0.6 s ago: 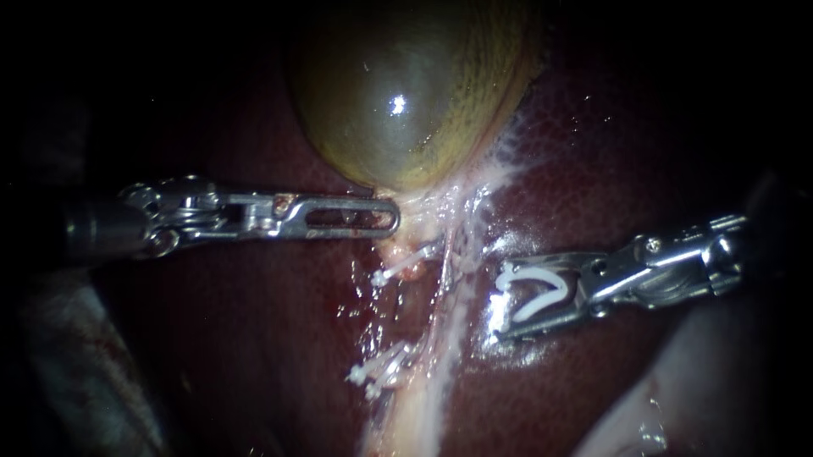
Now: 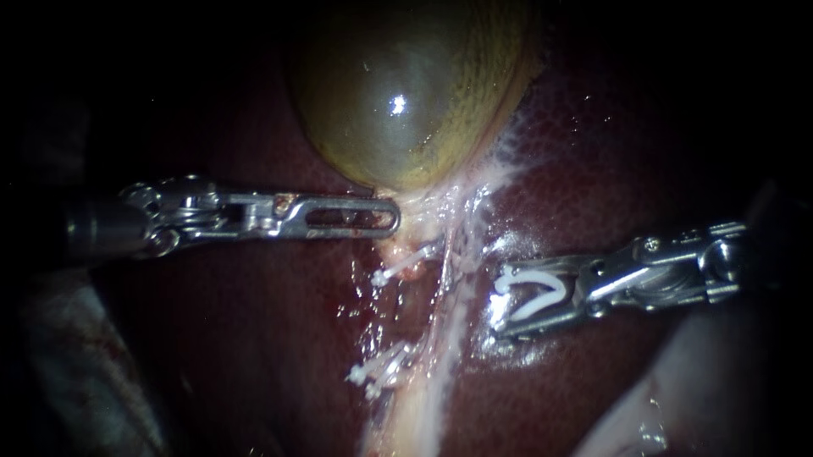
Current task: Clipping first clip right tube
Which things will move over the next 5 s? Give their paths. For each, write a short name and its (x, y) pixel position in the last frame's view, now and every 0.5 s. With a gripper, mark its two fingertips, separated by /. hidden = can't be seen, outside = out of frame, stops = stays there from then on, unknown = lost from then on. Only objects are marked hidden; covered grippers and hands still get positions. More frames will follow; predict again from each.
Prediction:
white surgical clip: (531, 294) (513, 292) (494, 289) (479, 290) (464, 290) (448, 293) (429, 302) (409, 311) (404, 329) (405, 335) (409, 339)
left gripper: (399, 217)/(395, 222) (380, 222)/(377, 227) (362, 226)/(358, 231) (360, 228)/(356, 233) stops
right gripper: (500, 268)/(492, 338) (483, 269)/(470, 329) (465, 270)/(448, 320) (452, 271)/(436, 319) (439, 272)/(423, 318) (425, 275)/(409, 320) (407, 287)/(390, 331) (389, 298)/(371, 343) (382, 321)/(368, 359) (383, 328)/(369, 364) (384, 335)/(374, 359)

